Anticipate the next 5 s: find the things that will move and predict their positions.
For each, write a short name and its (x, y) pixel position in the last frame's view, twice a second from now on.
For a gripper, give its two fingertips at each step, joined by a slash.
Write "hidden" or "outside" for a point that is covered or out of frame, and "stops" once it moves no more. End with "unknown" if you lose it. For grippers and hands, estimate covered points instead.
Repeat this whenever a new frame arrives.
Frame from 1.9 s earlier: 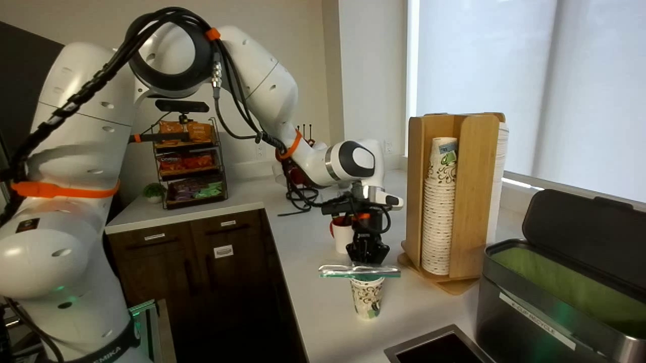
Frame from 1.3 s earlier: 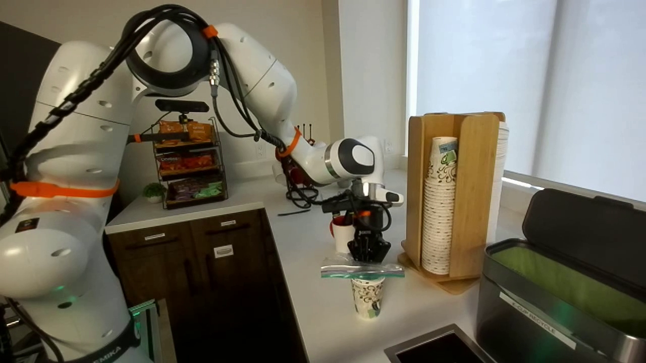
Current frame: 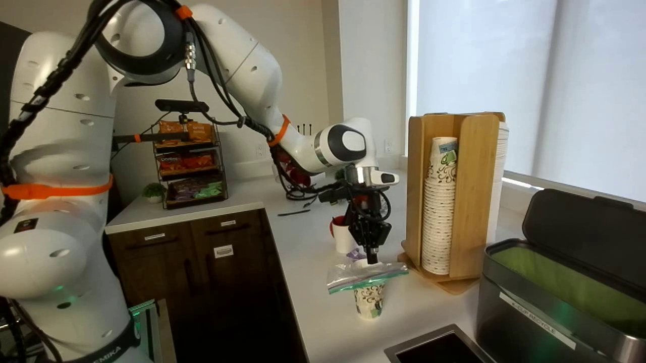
gripper: (374, 264)/(373, 264) (370, 257)/(370, 257) (360, 264)/(359, 263) (358, 269)/(351, 260) (360, 261)/(351, 247) (354, 260)/(355, 238) (357, 283)/(362, 261) (369, 282)/(370, 275) (375, 276)/(375, 270) (374, 278)/(375, 265) (370, 273)/(370, 272)

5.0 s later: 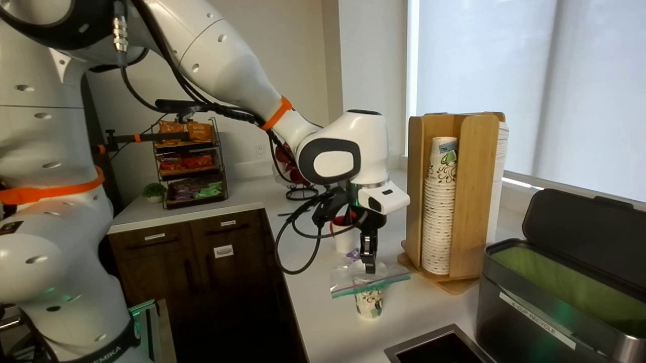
clear zip bag with green seal: (367, 277) (368, 271) (363, 264) (351, 272) (360, 272) (369, 272) (369, 272) (366, 275) (366, 277) (366, 273) (365, 271)
gripper: (370, 273)/(370, 272) (373, 265)/(373, 265) (366, 261)/(366, 261) (356, 280)/(356, 280) (369, 289)/(369, 289) (373, 290)/(373, 290) (375, 288)/(375, 281) (374, 281)/(374, 266) (374, 279)/(375, 263) (373, 278)/(373, 271) (369, 280)/(369, 280)

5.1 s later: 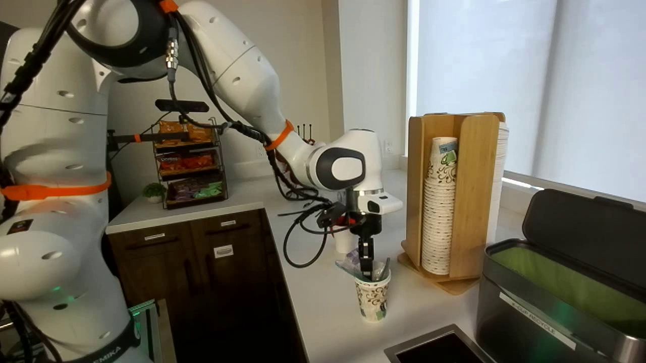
gripper: (368, 283)/(368, 283) (366, 293)/(366, 293) (370, 294)/(370, 294) (373, 294)/(373, 289) (374, 292)/(374, 289) (376, 289)/(376, 284) (376, 287)/(377, 277) (376, 282)/(376, 281) (378, 281)/(379, 275) (380, 277)/(381, 261) (376, 268)/(377, 251)

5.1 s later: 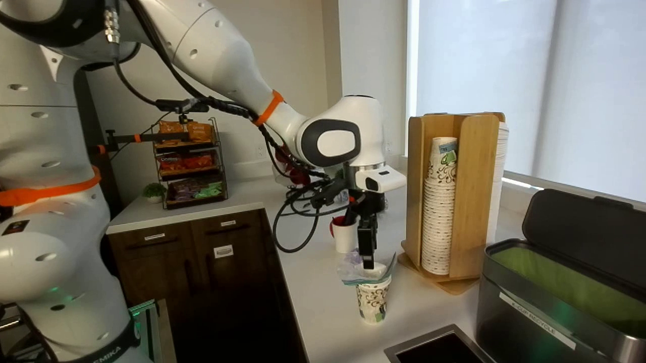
gripper: (370, 268)/(372, 250) (332, 286)/(351, 259) (334, 285)/(353, 257) (345, 281)/(362, 253) (344, 284)/(362, 257) (348, 279)/(366, 252) (334, 280)/(352, 252) (335, 275)/(354, 248) (331, 277)/(356, 250) (327, 284)/(354, 259) (329, 291)/(353, 270)

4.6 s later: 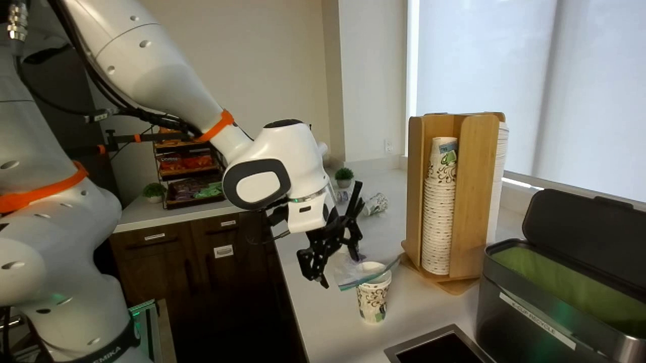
clear zip bag with green seal: (365, 271) (365, 273) (370, 276) (376, 270) (375, 264) (374, 261) (374, 259) (374, 259) (377, 266) stops
gripper: (326, 285)/(354, 261) (332, 292)/(353, 273) (345, 289)/(349, 285) (358, 273)/(358, 273) (360, 266)/(360, 266) (350, 267)/(350, 266) (355, 266)/(355, 266) (352, 261)/(352, 261) (361, 268)/(361, 268) (380, 273)/(381, 273) (380, 274)/(380, 274)

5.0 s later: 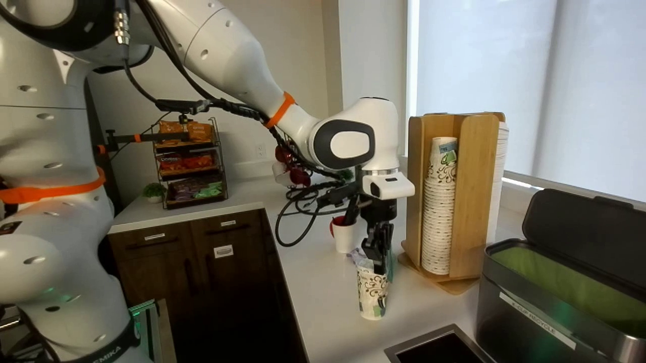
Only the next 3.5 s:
clear zip bag with green seal: (376, 264) (369, 270) (367, 268) (356, 261) (357, 266) (362, 273) (377, 279) (376, 280)
gripper: (380, 274)/(380, 274) (368, 282)/(368, 282) (388, 266)/(388, 266) (366, 262)/(366, 262) (359, 273)/(359, 273) (364, 284)/(364, 283) (364, 289)/(365, 281) (364, 280)/(368, 260)

